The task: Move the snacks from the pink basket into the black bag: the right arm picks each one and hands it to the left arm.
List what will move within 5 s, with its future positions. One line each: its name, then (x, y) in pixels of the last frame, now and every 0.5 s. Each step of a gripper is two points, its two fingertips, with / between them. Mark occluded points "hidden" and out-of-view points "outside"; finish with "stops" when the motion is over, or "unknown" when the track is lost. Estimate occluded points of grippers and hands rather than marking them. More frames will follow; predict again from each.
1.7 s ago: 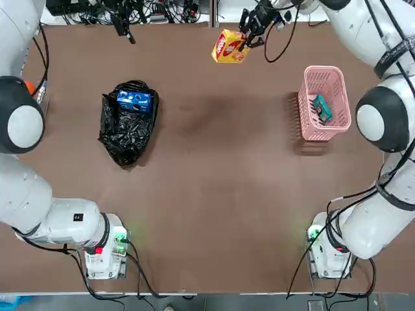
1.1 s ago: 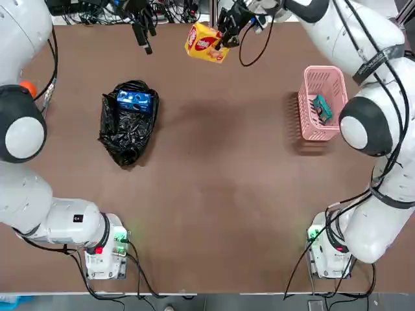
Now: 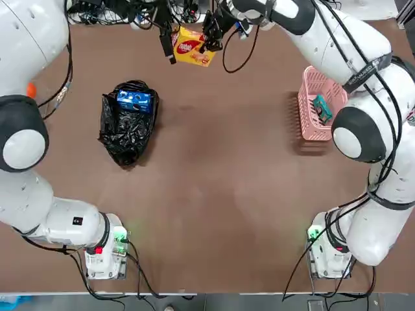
yellow snack box: (193, 47) (192, 47) (182, 49) (171, 51) (145, 76) (121, 103) (126, 113) (128, 117) (129, 120) stops
left gripper: (173, 64)/(174, 40) (173, 58)/(173, 46) (163, 56)/(164, 46) (150, 55)/(152, 45) (124, 76)/(127, 67) (99, 101)/(104, 92) (106, 111)/(111, 101) (108, 115)/(115, 102) (107, 111)/(118, 97) (105, 94)/(119, 80) (103, 75)/(120, 62)
right gripper: (201, 52)/(204, 37) (200, 50)/(203, 36) (202, 52)/(201, 32) (204, 54)/(198, 29) (223, 54)/(211, 34) (250, 51)/(230, 40) (274, 41)/(253, 39) (293, 44)/(274, 46) (302, 57)/(292, 61) (312, 65)/(308, 69) (319, 77)/(315, 82)

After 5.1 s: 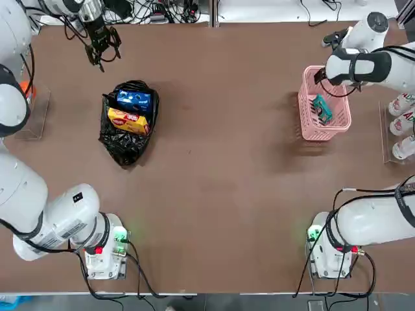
left gripper: (103, 71)/(120, 58) (91, 50)/(110, 42) (78, 33)/(99, 29) (68, 24)/(88, 21) (63, 21)/(84, 18) (62, 20)/(83, 17) (57, 20)/(77, 17) (50, 19)/(70, 15) (49, 18)/(69, 15) (43, 20)/(64, 16) (43, 21)/(63, 16)
right gripper: (320, 80)/(316, 84) (323, 89)/(319, 92) (326, 96)/(320, 97) (326, 102)/(318, 100) (326, 111)/(316, 107) (326, 113)/(316, 109) stops

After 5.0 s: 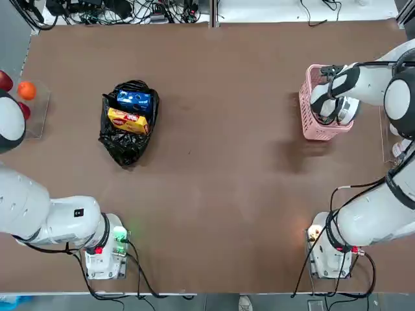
left gripper: (43, 21)/(63, 16) (43, 21)/(63, 16) (45, 22)/(65, 16) (46, 22)/(66, 17) (47, 23)/(67, 17) (49, 24)/(70, 18) (51, 25)/(74, 20) stops
right gripper: (327, 115)/(318, 111) (327, 115)/(318, 111) (327, 116)/(317, 112) (326, 116)/(317, 112) (324, 116)/(316, 113) (323, 115)/(316, 113) (322, 115)/(316, 113) (322, 115)/(316, 112) (322, 114)/(316, 111) (321, 113)/(316, 110) (319, 109)/(315, 106)

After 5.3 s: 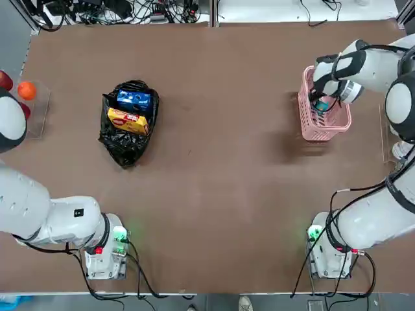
teal snack packet: (320, 106) (322, 97) (328, 87) (329, 78) (323, 70) (300, 64) (274, 56) (249, 47) (223, 37) (208, 35) (201, 36)
left gripper: (51, 27)/(75, 20) (51, 27)/(75, 20) (51, 27)/(75, 20) (55, 30)/(78, 22) (68, 36)/(85, 26) (91, 40)/(85, 31) (117, 38)/(106, 31) (144, 35)/(132, 29) (170, 32)/(158, 28) (181, 39)/(183, 26) (186, 41)/(194, 27)
right gripper: (317, 106)/(314, 101) (320, 98)/(318, 92) (325, 88)/(323, 82) (326, 79)/(325, 73) (319, 69)/(321, 64) (296, 61)/(300, 58) (273, 54)/(276, 50) (250, 48)/(251, 42) (227, 41)/(226, 33) (212, 41)/(212, 32) (206, 42)/(206, 33)

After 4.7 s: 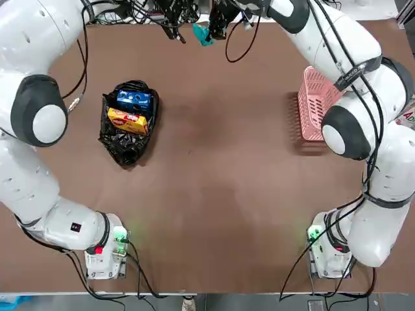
teal snack packet: (203, 34) (200, 36) (197, 38) (185, 48) (172, 58) (136, 89) (130, 106) (129, 109) (129, 112) stops
left gripper: (184, 43)/(193, 25) (186, 40)/(195, 28) (189, 38)/(196, 31) (177, 45)/(183, 40) (165, 51)/(170, 48) (129, 82)/(134, 80) (125, 100)/(131, 99) (113, 84)/(125, 79) (100, 67)/(119, 58) outside outside
right gripper: (207, 41)/(207, 32) (205, 42)/(205, 33) (203, 44)/(204, 35) (206, 45)/(204, 28) (209, 46)/(204, 21) (244, 36)/(229, 15) (268, 28)/(248, 21) (303, 18)/(282, 17) (338, 7)/(316, 13) outside outside

